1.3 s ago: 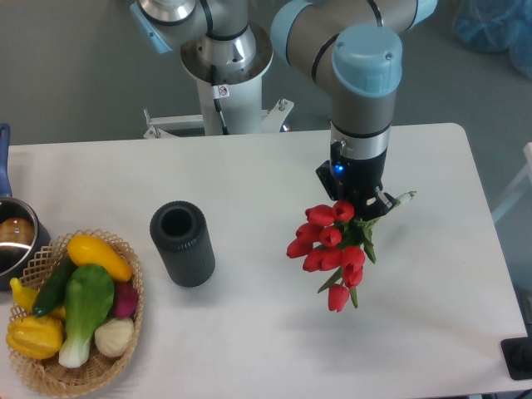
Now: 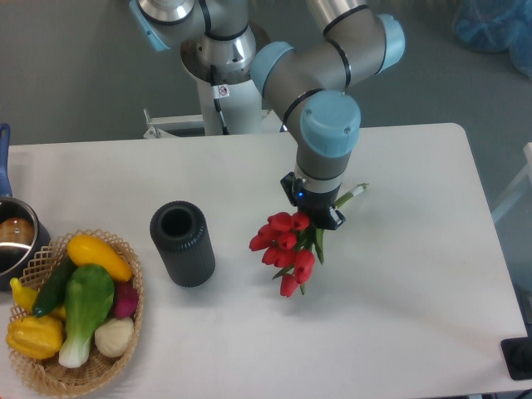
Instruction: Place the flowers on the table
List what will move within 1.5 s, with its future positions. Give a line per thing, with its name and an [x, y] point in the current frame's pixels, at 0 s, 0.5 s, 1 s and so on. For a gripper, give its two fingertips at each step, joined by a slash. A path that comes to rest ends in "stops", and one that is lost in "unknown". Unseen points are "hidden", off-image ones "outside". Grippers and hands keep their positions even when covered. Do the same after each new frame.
black robot gripper: [308, 222]/[315, 229] [289, 216]/[313, 239] [306, 210]/[347, 241] [337, 199]/[383, 226]

